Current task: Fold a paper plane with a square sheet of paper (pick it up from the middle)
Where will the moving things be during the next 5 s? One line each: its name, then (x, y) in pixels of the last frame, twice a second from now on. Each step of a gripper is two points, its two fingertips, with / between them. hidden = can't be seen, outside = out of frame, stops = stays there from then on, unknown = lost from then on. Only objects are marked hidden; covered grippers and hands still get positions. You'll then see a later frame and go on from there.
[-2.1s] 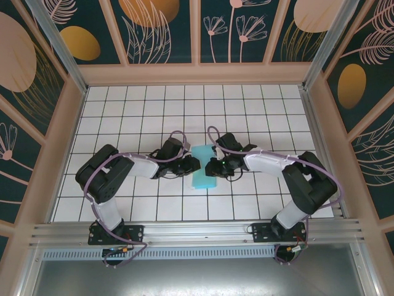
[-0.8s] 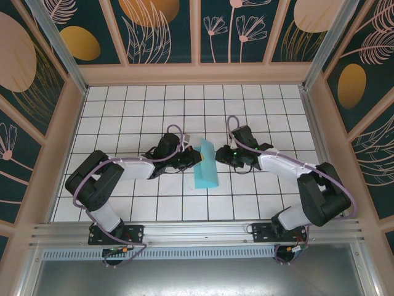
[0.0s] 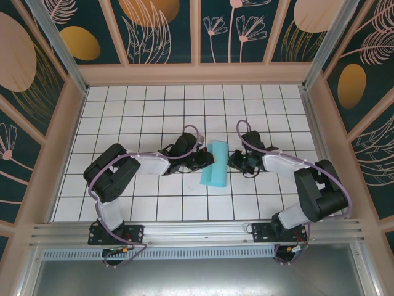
robot's left gripper: (214, 161)/(214, 161) (210, 163)/(210, 163) (212, 164)/(212, 164) (206, 159)/(210, 157) (208, 155)/(212, 154) (214, 158)/(217, 158) (216, 162)/(218, 161) (214, 164)/(216, 164) stops
robot's right gripper: (230, 164)/(235, 166) (224, 165)/(232, 169) (226, 167)/(231, 169) (227, 168)/(232, 170) (227, 169)/(232, 170) (227, 168)/(232, 171) (227, 168)/(232, 171) (227, 168)/(232, 171) (223, 160)/(229, 163) (224, 176)/(224, 176) (228, 181)/(228, 181)

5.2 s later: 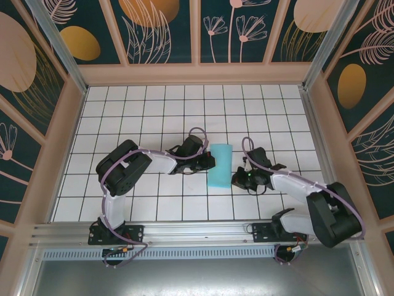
light blue paper sheet: (220, 166) (220, 166) (220, 166) (220, 166) (220, 166) (219, 166) (219, 166) (219, 166) (218, 166) (213, 166) (201, 163)
robot's left gripper: (213, 165)/(214, 164) (213, 165)/(214, 164) (213, 164)/(214, 164) (213, 165)/(214, 164) (213, 164)/(213, 164) (213, 164)/(213, 164) (213, 164)/(213, 164) (212, 165)/(212, 165) (212, 165)/(212, 165) (209, 165)/(209, 165) (189, 161)/(190, 161)
robot's right gripper: (232, 182)/(232, 182) (228, 184)/(228, 184) (232, 181)/(232, 181) (229, 173)/(229, 173) (231, 164)/(231, 164) (230, 165)/(230, 165) (223, 157)/(223, 158) (234, 152)/(234, 152) (224, 151)/(224, 151) (233, 142)/(233, 142) (207, 158)/(207, 158)

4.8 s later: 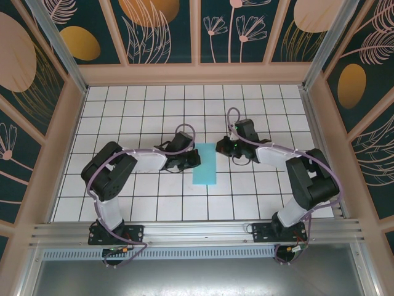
light blue paper sheet: (205, 164) (195, 162) (194, 162) (193, 162) (193, 161) (193, 161) (194, 159) (194, 159) (196, 159) stops
robot's left gripper: (198, 162)/(199, 162) (189, 161)/(190, 160) (196, 157)/(197, 156) (195, 157)/(196, 157) (196, 155)/(198, 154) (174, 151)/(186, 144) (177, 172)/(188, 164) (180, 175)/(190, 167) (184, 172)/(193, 165) (187, 169)/(193, 163) (189, 170)/(195, 165)
robot's right gripper: (217, 148)/(217, 148) (203, 165)/(203, 165) (202, 164)/(202, 164) (201, 168)/(201, 168) (208, 176)/(208, 176) (198, 151)/(198, 151) (203, 152)/(203, 152) (203, 151)/(203, 151) (204, 152)/(204, 152) (201, 152)/(201, 152) (199, 166)/(199, 166)

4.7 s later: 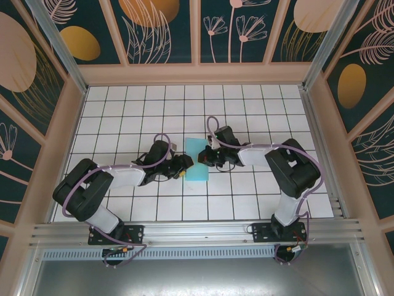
robot's left gripper: (188, 170)/(194, 164) (192, 169)/(198, 164) (195, 168)/(200, 164) (195, 167)/(199, 163) (195, 166)/(198, 163) (197, 163)/(200, 160) (200, 161)/(203, 158) stops
robot's right gripper: (198, 161)/(198, 161) (199, 166)/(199, 166) (204, 162)/(206, 163) (203, 164)/(208, 166) (200, 163)/(203, 164) (205, 158)/(205, 158) (206, 160)/(206, 160) (206, 160)/(207, 160) (208, 157)/(208, 157) stops

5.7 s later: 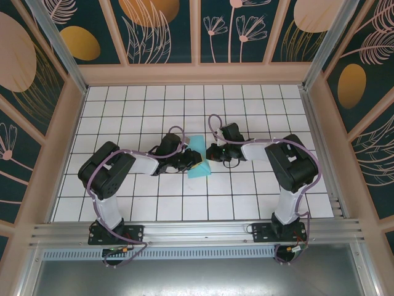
robot's left gripper: (200, 162)/(203, 160) (200, 163)/(202, 161) (199, 163)/(202, 161) (201, 159)/(203, 158) (200, 162)/(202, 161) (200, 163)/(202, 161) (199, 163)/(201, 161) (198, 164)/(200, 163) (198, 164)/(200, 162) (194, 168)/(195, 168) (192, 169)/(194, 169)
robot's right gripper: (206, 156)/(206, 156) (206, 156)/(206, 156) (206, 156)/(206, 156) (206, 156)/(206, 156) (205, 155)/(205, 155) (205, 155)/(205, 155) (204, 155)/(204, 155) (204, 152)/(206, 152) (208, 158)/(211, 158) (203, 151)/(206, 151) (193, 145)/(195, 146)

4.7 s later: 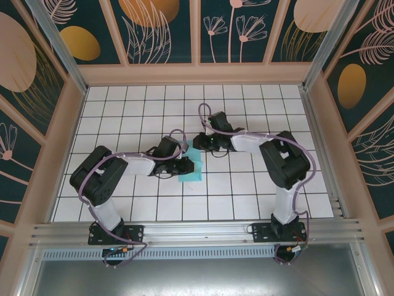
robot's left gripper: (192, 169)/(194, 169) (192, 169)/(194, 168) (194, 165)/(196, 164) (193, 166)/(195, 165) (193, 166)/(194, 165) (180, 156)/(182, 155) (178, 162)/(180, 161) (190, 165)/(192, 164) (194, 164)/(196, 163) stops
robot's right gripper: (194, 145)/(197, 146) (197, 147)/(200, 148) (206, 147)/(212, 150) (199, 162)/(206, 164) (198, 163)/(199, 163) (188, 164)/(188, 164) (192, 166)/(192, 166) (199, 164)/(199, 164) (200, 163)/(201, 163) stops

